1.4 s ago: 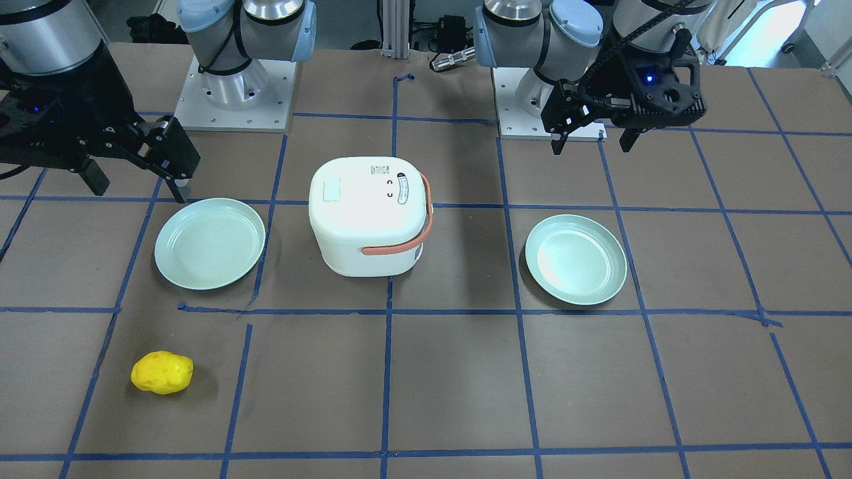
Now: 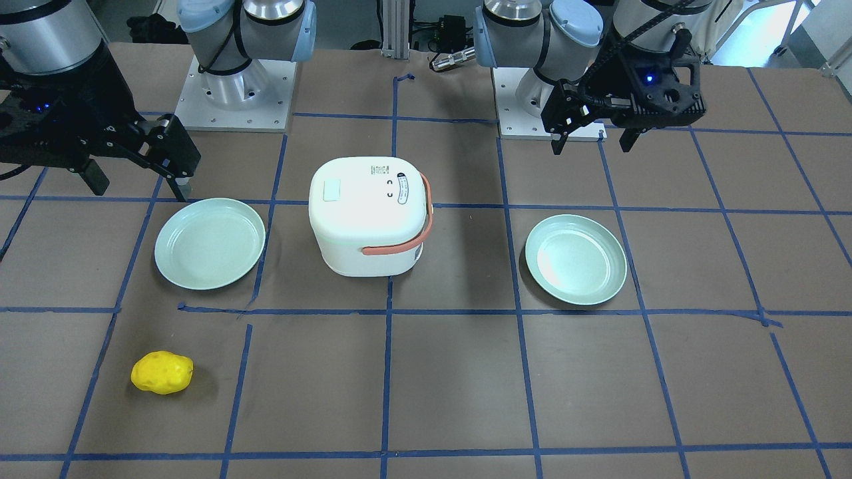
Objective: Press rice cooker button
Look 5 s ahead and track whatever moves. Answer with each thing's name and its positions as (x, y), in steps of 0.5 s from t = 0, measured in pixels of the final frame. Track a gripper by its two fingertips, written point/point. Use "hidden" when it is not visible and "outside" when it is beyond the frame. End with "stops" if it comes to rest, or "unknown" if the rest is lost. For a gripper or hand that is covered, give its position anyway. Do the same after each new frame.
white rice cooker lid: (367, 200) (367, 200) (367, 200) (367, 200) (367, 200) (367, 200) (367, 200) (368, 197) (375, 190) (393, 177) (411, 164)
robot's right gripper: (181, 196)/(105, 189) (182, 196)/(106, 189) (194, 195)/(119, 188) (269, 194)/(216, 189) (301, 184)/(301, 184) (324, 186)/(324, 186) (328, 188)/(328, 188) (329, 191)/(329, 191) (323, 195)/(286, 192) (263, 195)/(195, 187) (206, 191)/(134, 186)

